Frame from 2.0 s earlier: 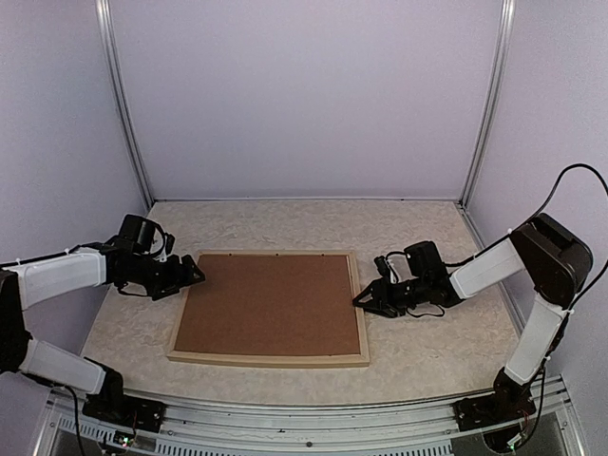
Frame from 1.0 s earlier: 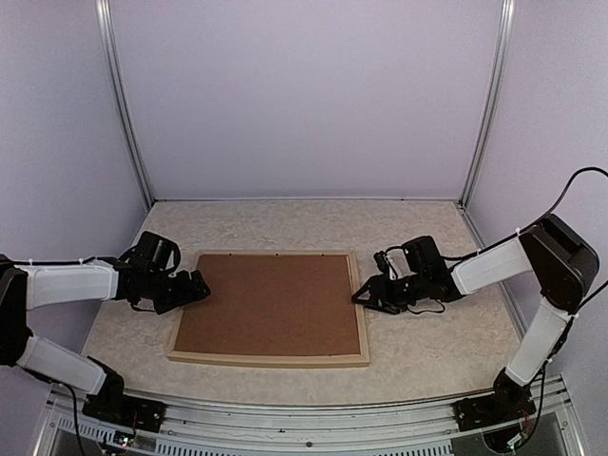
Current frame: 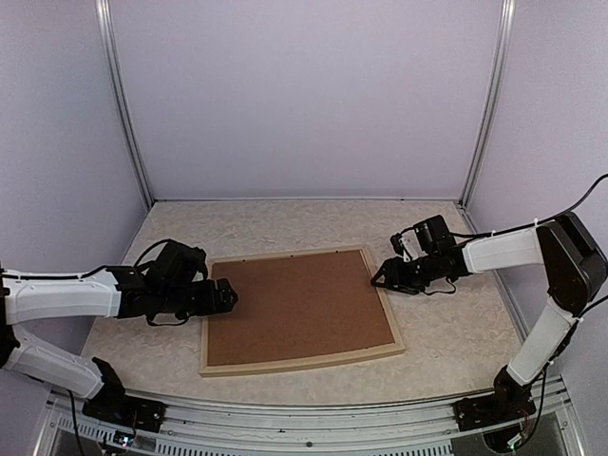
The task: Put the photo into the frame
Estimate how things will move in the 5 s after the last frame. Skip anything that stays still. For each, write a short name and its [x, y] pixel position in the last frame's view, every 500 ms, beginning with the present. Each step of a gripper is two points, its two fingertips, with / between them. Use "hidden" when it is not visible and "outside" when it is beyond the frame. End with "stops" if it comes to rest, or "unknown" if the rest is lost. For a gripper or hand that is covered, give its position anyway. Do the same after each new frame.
robot's left gripper: [203, 304]/[236, 298] [202, 319]/[237, 314] [201, 316]/[237, 313] [204, 292]/[239, 288] [209, 288]/[244, 286] [208, 286]/[243, 285] [210, 285]/[245, 285] [213, 283]/[247, 284] [214, 283]/[250, 285] [225, 273]/[262, 277] [218, 295]/[254, 298]

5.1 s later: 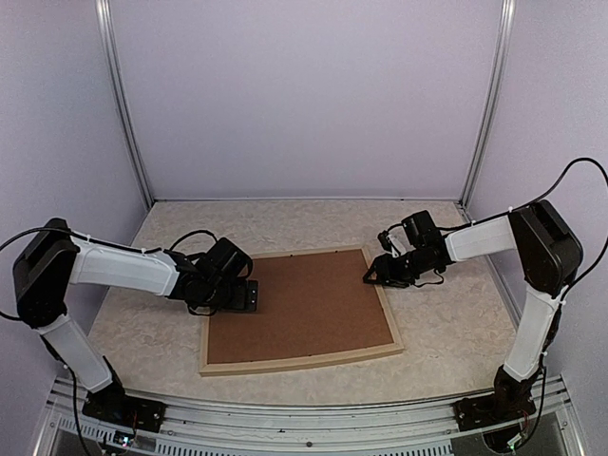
robot's left gripper: [218, 295]/[255, 298] [218, 297]/[254, 298] [218, 303]/[254, 301] [211, 313]/[248, 311] [215, 321]/[253, 323] [207, 291]/[246, 289] [208, 270]/[245, 268] [220, 283]/[256, 286] [213, 270]/[250, 271] [212, 282]/[247, 283] [217, 283]/[250, 284]

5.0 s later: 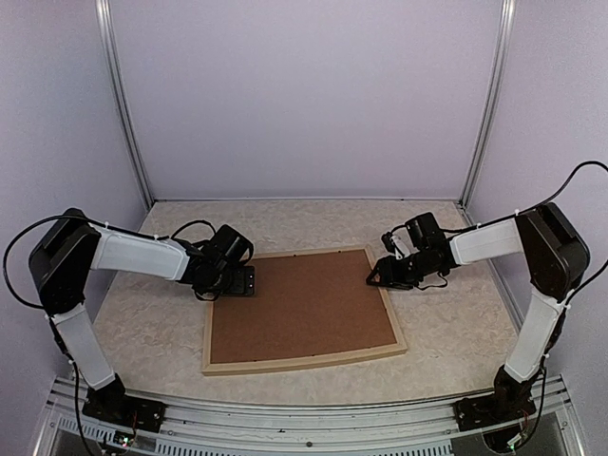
robot's left gripper: [217, 283]/[250, 284] [218, 283]/[250, 284] [220, 280]/[252, 283] [223, 268]/[260, 270] [189, 281]/[220, 279] [187, 282]/[212, 278] [187, 284]/[212, 279] [179, 287]/[204, 281] [185, 290]/[209, 284] [190, 289]/[215, 283] [192, 286]/[219, 284]
robot's right gripper: [367, 282]/[381, 284] [365, 282]/[379, 285] [366, 273]/[380, 278] [367, 248]/[384, 251] [367, 253]/[384, 257] [365, 260]/[382, 263] [365, 260]/[381, 263] [367, 264]/[383, 267] [367, 264]/[383, 268] [363, 271]/[378, 275] [365, 268]/[378, 272]

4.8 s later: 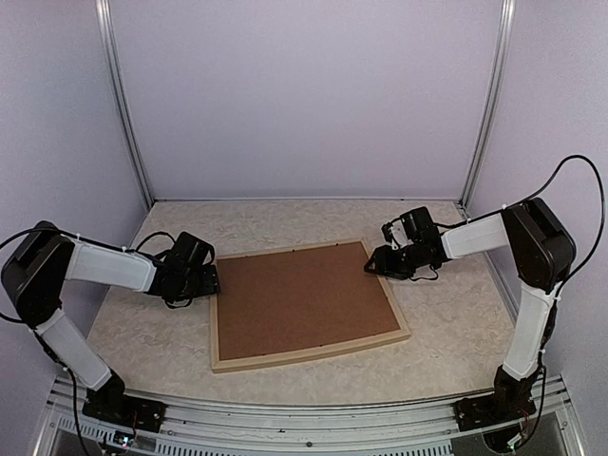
robot's left gripper: [192, 288]/[217, 283] [206, 285]/[233, 285] [216, 286]/[245, 288] [191, 290]/[224, 286] [200, 296]/[227, 291] stops
robot's right gripper: [364, 269]/[378, 273] [364, 268]/[378, 272] [364, 268]/[378, 271] [367, 271]/[381, 274] [375, 255]/[385, 258] [374, 255]/[384, 258] [371, 257]/[381, 259] [369, 257]/[380, 258] [368, 257]/[380, 257] [360, 265]/[372, 263] [364, 259]/[377, 260]

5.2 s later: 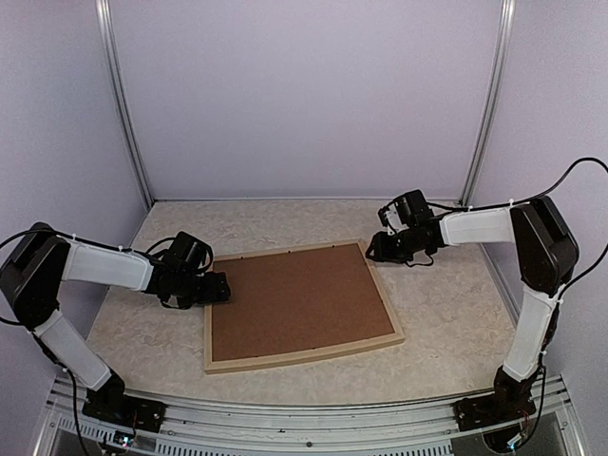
robot's left gripper: [200, 297]/[229, 292] [199, 297]/[228, 292] [196, 297]/[228, 292] [192, 295]/[224, 289] [191, 295]/[224, 289] [191, 296]/[224, 291] [190, 296]/[223, 291] [189, 299]/[222, 295] [186, 293]/[220, 288] stops
robot's right gripper: [366, 255]/[378, 257] [365, 264]/[376, 265] [368, 259]/[379, 261] [369, 260]/[385, 262] [368, 261]/[384, 262] [366, 262]/[381, 262] [364, 263]/[380, 262] [358, 264]/[374, 263] [369, 255]/[386, 255] [385, 289]/[401, 288] [383, 299]/[399, 297]

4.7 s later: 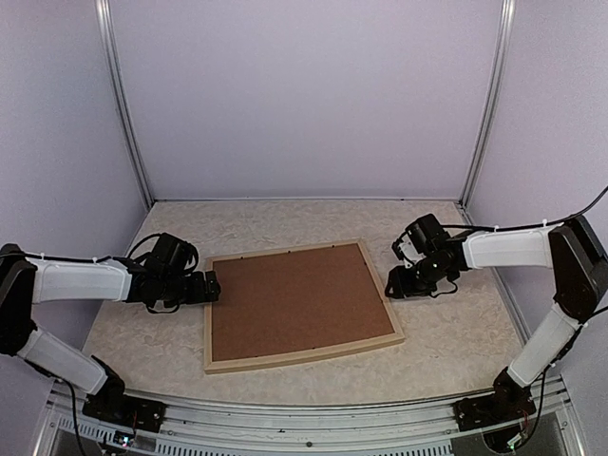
wooden picture frame with brown backing: [295, 299] [295, 299] [295, 299] [295, 299] [295, 299] [302, 300] [310, 300] [326, 302] stops
robot's left gripper: [186, 294]/[219, 289] [186, 294]/[219, 289] [186, 295]/[219, 290] [185, 296]/[218, 292] [184, 304]/[218, 301] [188, 307]/[217, 302] [214, 304]/[227, 302] [236, 308]/[250, 308] stops
robot's right gripper: [386, 293]/[402, 292] [384, 301]/[400, 299] [385, 296]/[401, 295] [382, 297]/[398, 295] [380, 298]/[396, 294] [378, 276]/[395, 273] [389, 286]/[407, 284] [409, 292]/[427, 288] [420, 296]/[437, 290] [416, 299]/[433, 293] [414, 300]/[430, 294]

